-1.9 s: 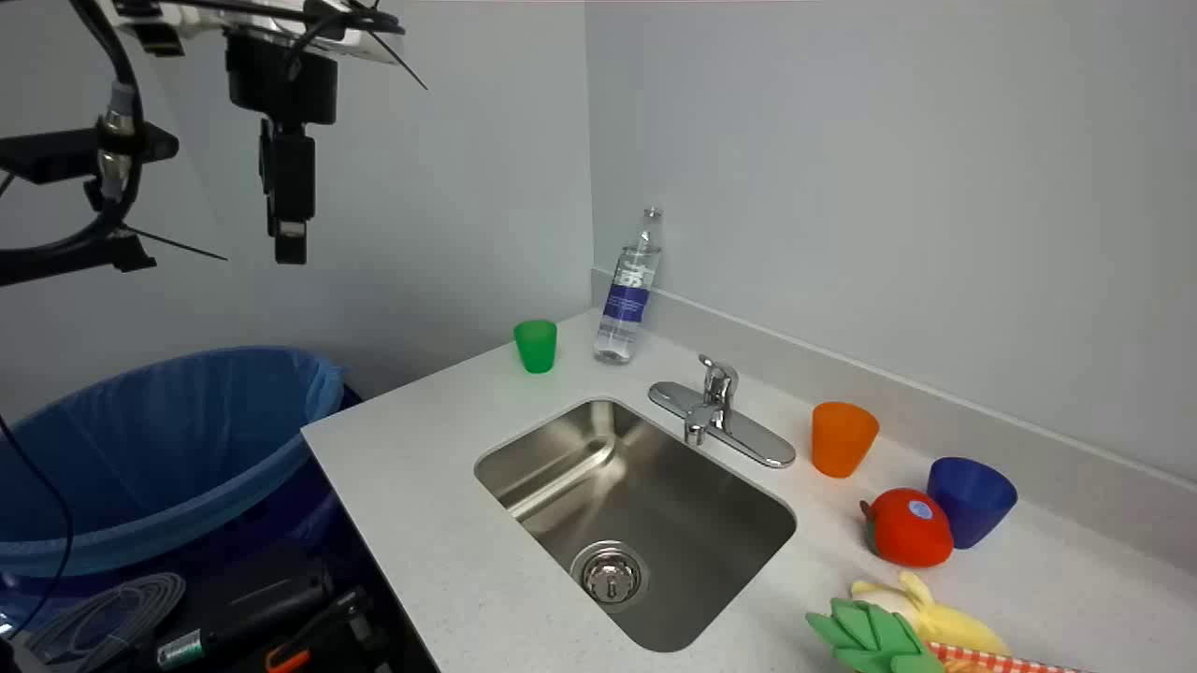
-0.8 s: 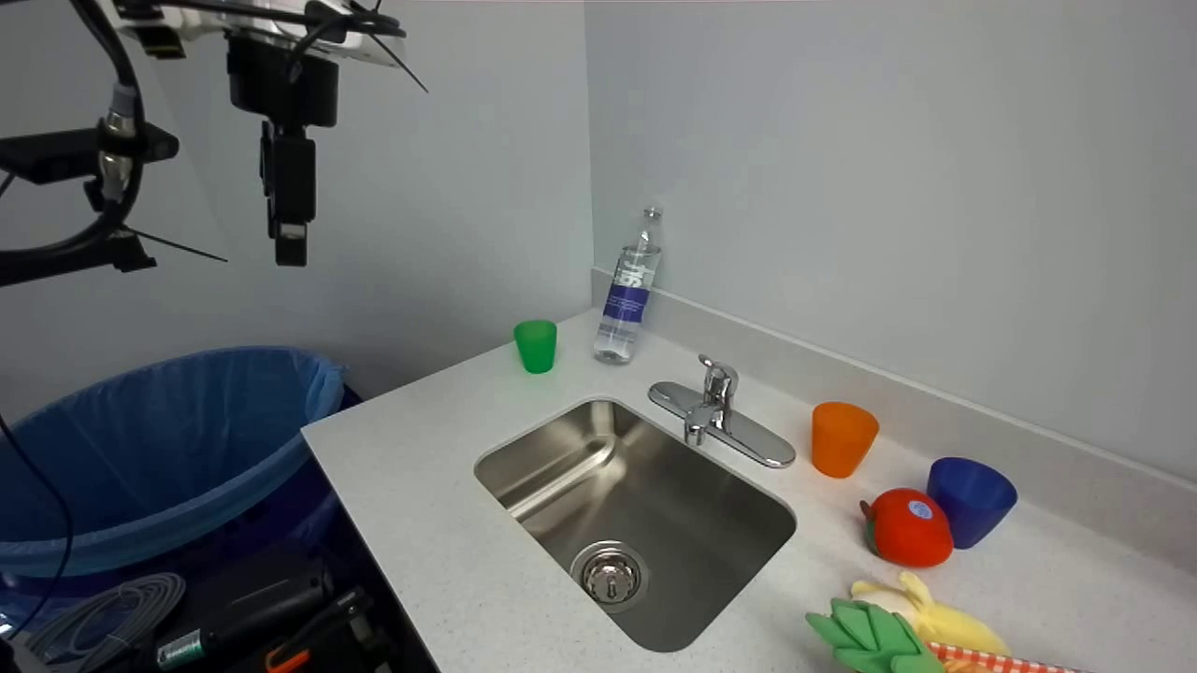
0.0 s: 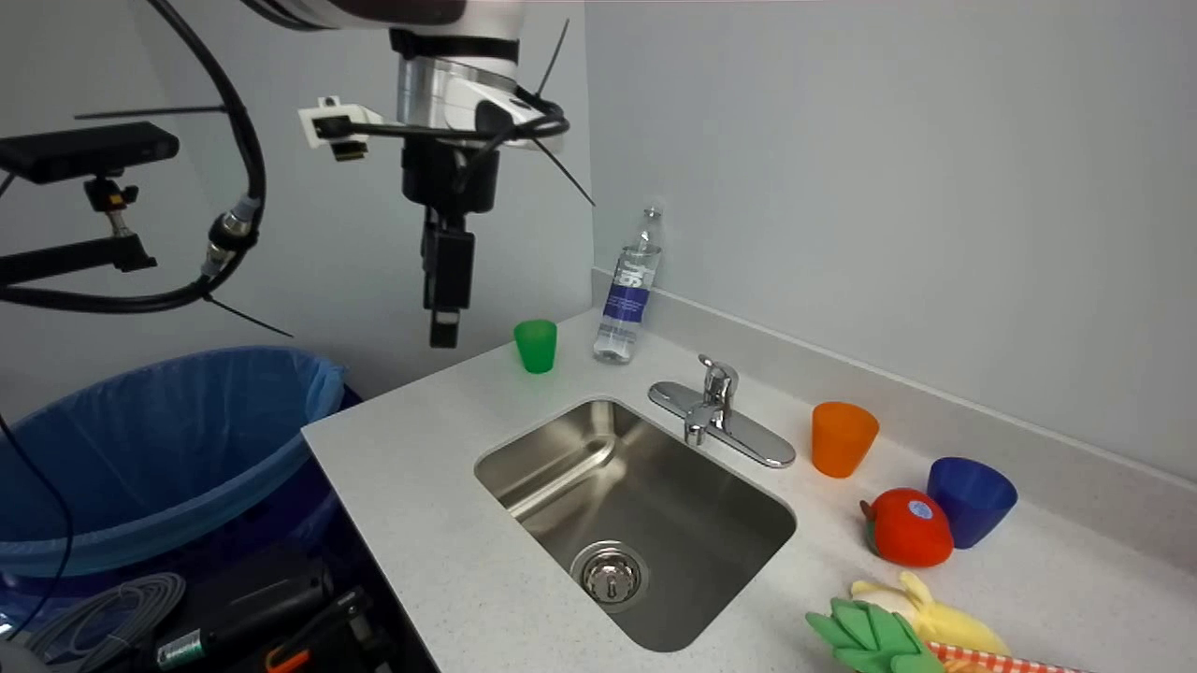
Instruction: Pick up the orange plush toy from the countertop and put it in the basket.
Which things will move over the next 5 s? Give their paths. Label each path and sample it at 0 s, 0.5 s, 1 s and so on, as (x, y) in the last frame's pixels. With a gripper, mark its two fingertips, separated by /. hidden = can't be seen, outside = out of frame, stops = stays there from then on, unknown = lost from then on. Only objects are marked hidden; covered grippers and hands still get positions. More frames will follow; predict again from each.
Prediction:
gripper: (443, 345)/(436, 311) (567, 441)/(554, 398) (629, 459)/(616, 414) (630, 458)/(617, 413) (654, 472)/(642, 425) (757, 506)/(742, 453) (843, 560)/(833, 505) (900, 630)/(896, 574) (926, 647)/(926, 606) (969, 586)/(968, 578) (1011, 544)/(1011, 535)

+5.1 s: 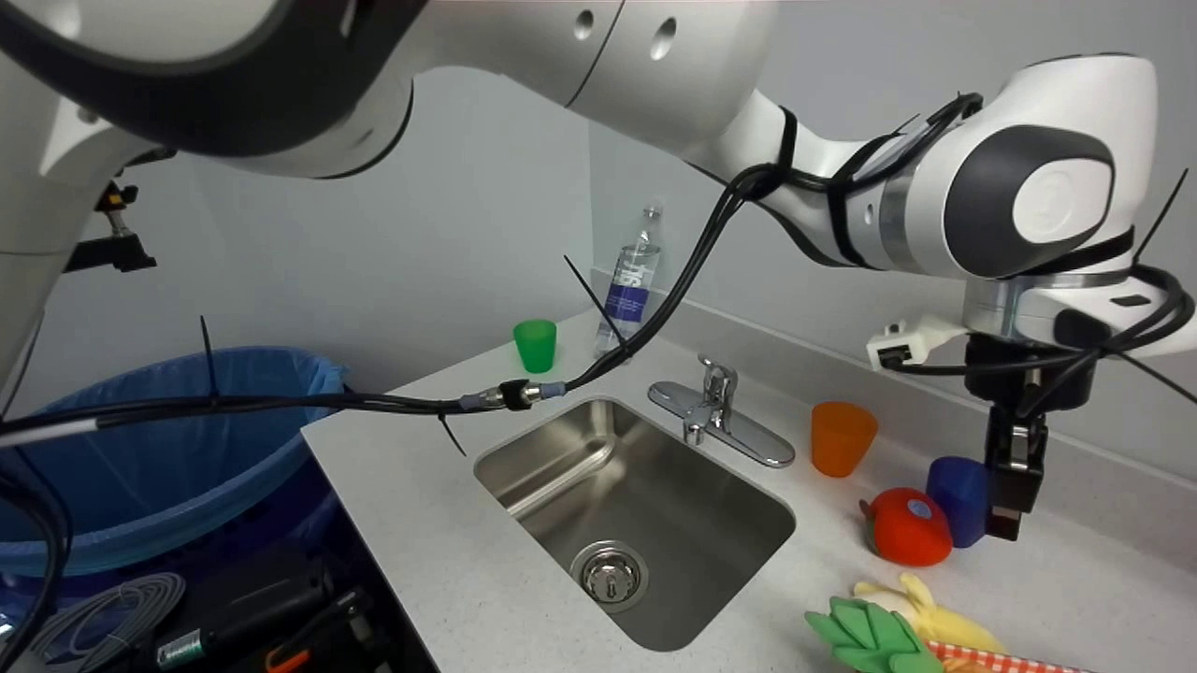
red-orange plush fruit: (909, 527) (908, 527) (905, 525) (910, 526) (924, 505) (971, 468) (1064, 541) (1065, 588) (1051, 631) (1039, 671) (1052, 671)
gripper: (1005, 541)/(1005, 527) (921, 535)/(924, 495) (897, 542)/(894, 495) (901, 535)/(894, 505) (918, 507)/(912, 493) (959, 466)/(954, 455) (1049, 528)/(1046, 513) (1132, 648)/(1135, 628) outside outside/(1065, 671) (959, 522)/(954, 461)

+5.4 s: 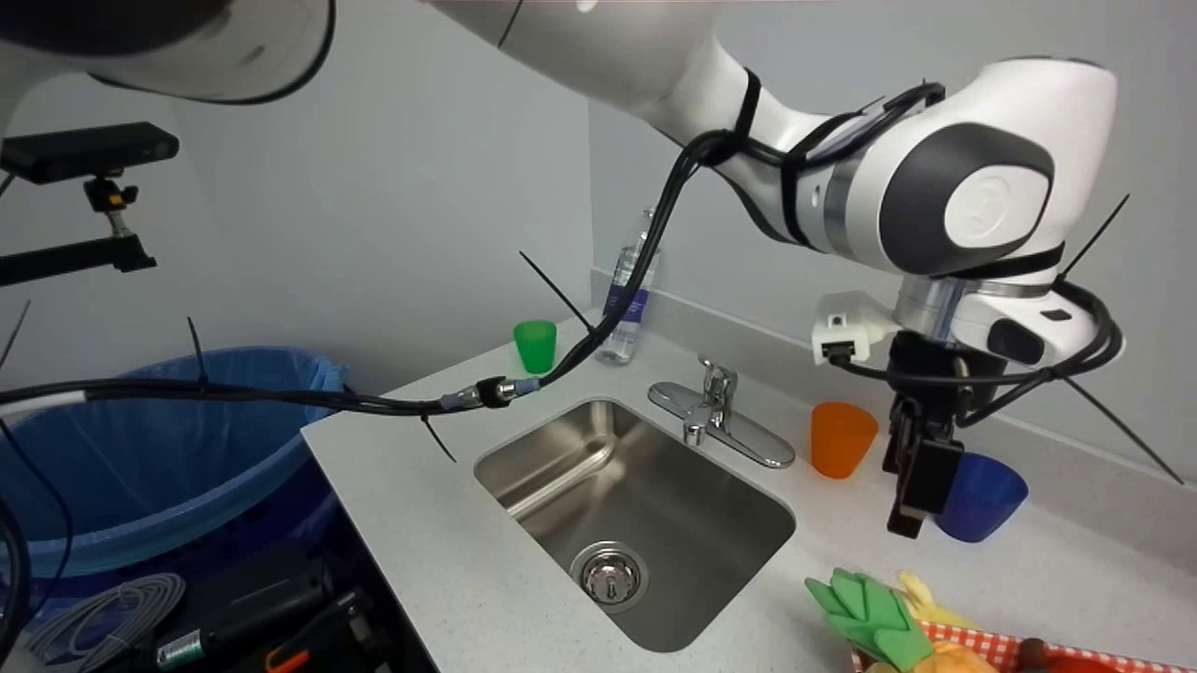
yellow plush banana: (916, 617) (916, 617) (916, 617) (932, 605) (989, 581) (1072, 544) (1152, 598) hidden hidden hidden (1038, 664)
gripper: (904, 534)/(896, 478) (928, 621)/(917, 558) (916, 641)/(907, 596) (935, 600)/(932, 593) (974, 558)/(973, 555) (1059, 509)/(1058, 506) (1172, 585)/(1173, 582) outside outside outside (984, 661)/(985, 658)

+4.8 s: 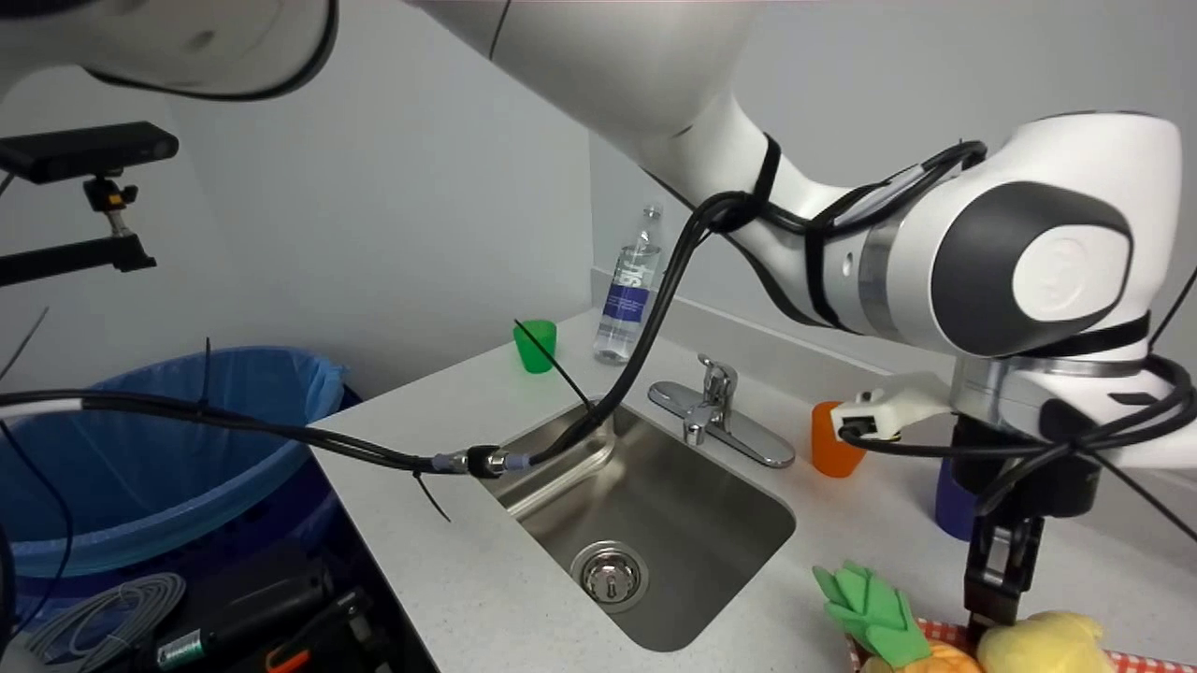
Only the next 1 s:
gripper: (989, 653)/(990, 650) (982, 670)/(985, 647) (993, 597)/(995, 536)

